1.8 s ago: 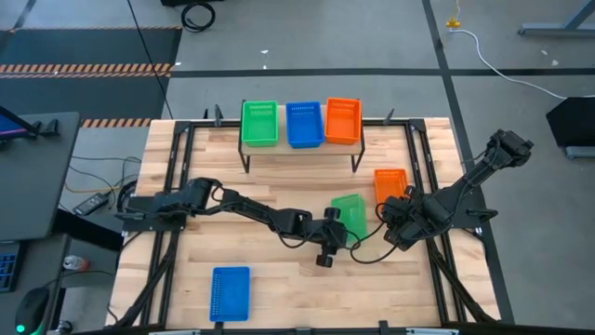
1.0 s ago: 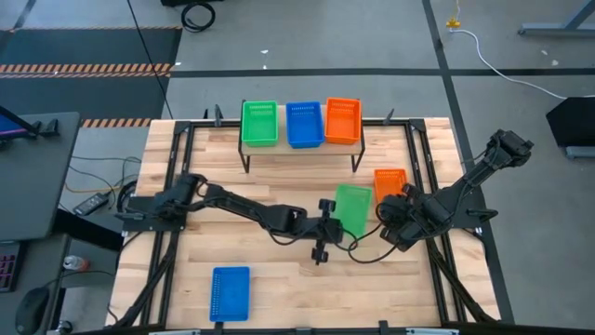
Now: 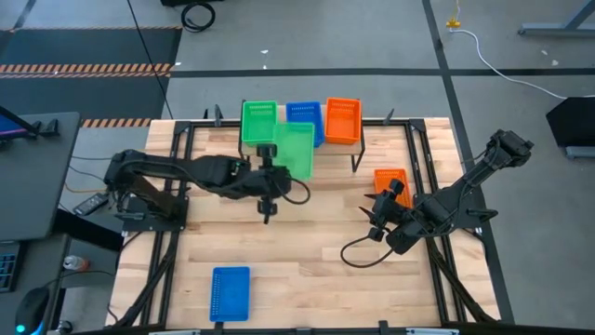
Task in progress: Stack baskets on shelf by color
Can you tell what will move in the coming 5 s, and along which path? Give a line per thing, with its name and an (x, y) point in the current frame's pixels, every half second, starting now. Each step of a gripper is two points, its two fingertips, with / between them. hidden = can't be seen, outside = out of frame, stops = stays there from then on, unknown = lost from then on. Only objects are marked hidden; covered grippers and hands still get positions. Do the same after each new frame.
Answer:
green plastic basket: (294, 152) (271, 114) (262, 107) (261, 113) (261, 122) stops
blue plastic basket: (230, 294) (230, 294) (230, 294) (230, 294) (230, 294) (230, 294) (230, 294) (230, 290) (230, 281) (230, 271) (237, 253)
robot's left gripper: (285, 173)/(285, 174) (263, 140)/(263, 140) (254, 130)/(254, 131) (253, 134)/(253, 135) (255, 133)/(255, 137) (258, 133)/(259, 142) (251, 186)/(252, 196) (231, 250)/(232, 261) (236, 285)/(237, 295) (228, 264)/(228, 273) (248, 217)/(249, 223)
robot's right gripper: (360, 206)/(365, 195) (359, 207)/(364, 196) (359, 207)/(364, 196) (359, 207)/(364, 196) (359, 207)/(364, 196) (359, 207)/(364, 196) (358, 203)/(364, 192) (355, 205)/(359, 194) (350, 200)/(355, 190) stops

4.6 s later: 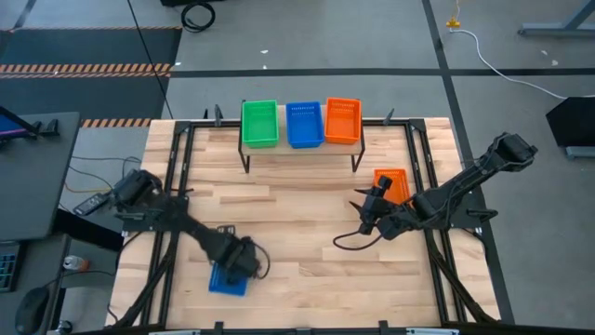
blue plastic basket: (231, 269) (238, 249) (246, 229) (249, 220) (249, 219) (250, 218) (261, 211) (289, 181) (298, 140) (304, 107) (301, 111)
robot's left gripper: (230, 255)/(231, 264) (249, 210)/(250, 216) (252, 217)/(253, 224) (243, 241)/(243, 248) (240, 232)/(239, 244) (241, 233)/(241, 240) (259, 234)/(259, 235) (292, 202)/(292, 202) (306, 150)/(306, 150) (306, 134)/(306, 135) (301, 137)/(301, 138)

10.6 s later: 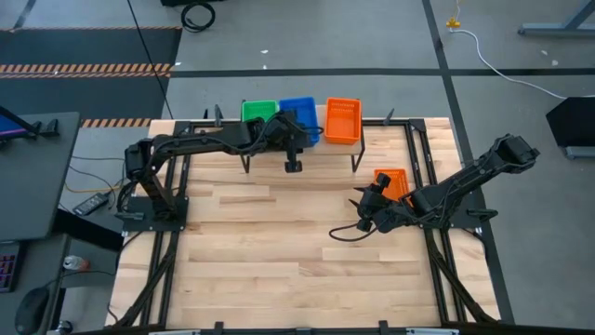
robot's left gripper: (309, 139)/(309, 141) (308, 143)/(308, 146) (312, 140)/(312, 144) (311, 136)/(311, 139) (279, 156)/(279, 158) (272, 194)/(272, 195) (257, 206)/(257, 207) (256, 205)/(256, 206) (256, 207)/(256, 209) stops
robot's right gripper: (350, 199)/(354, 189) (349, 200)/(354, 190) (349, 200)/(354, 190) (350, 201)/(354, 190) (350, 201)/(354, 191) (350, 200)/(354, 189) (347, 195)/(352, 184) (346, 197)/(351, 186) (377, 199)/(381, 188) (395, 213)/(400, 198) (393, 215)/(397, 204)

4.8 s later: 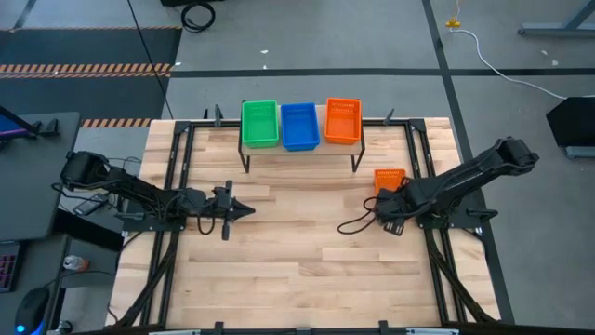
orange plastic basket: (392, 191) (392, 191) (401, 181) (386, 137) (353, 101) (347, 103) (351, 104) (344, 118) stops
robot's left gripper: (256, 211)/(256, 212) (255, 211)/(255, 212) (255, 211)/(255, 212) (255, 211)/(255, 212) (255, 211)/(255, 212) (255, 211)/(255, 212) (255, 211)/(255, 212) (255, 212)/(255, 213) (255, 212)/(255, 213) (256, 207)/(256, 207) (255, 198)/(255, 198)
robot's right gripper: (393, 214)/(398, 201) (397, 213)/(401, 203) (400, 204)/(400, 204) (382, 165)/(382, 164) (347, 127)/(347, 127) (349, 133)/(349, 133) (352, 134)/(352, 133) (354, 138)/(355, 135) (353, 142)/(355, 132) (354, 137)/(358, 128) (376, 148)/(379, 142)

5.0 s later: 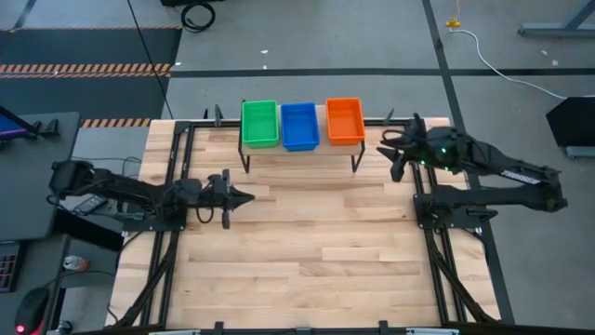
robot's left gripper: (255, 198)/(255, 198) (247, 192)/(247, 192) (238, 193)/(238, 193) stops
robot's right gripper: (376, 148)/(379, 142) (372, 170)/(372, 168) (366, 182)/(367, 181) (365, 189)/(365, 189) (366, 198)/(366, 198) stops

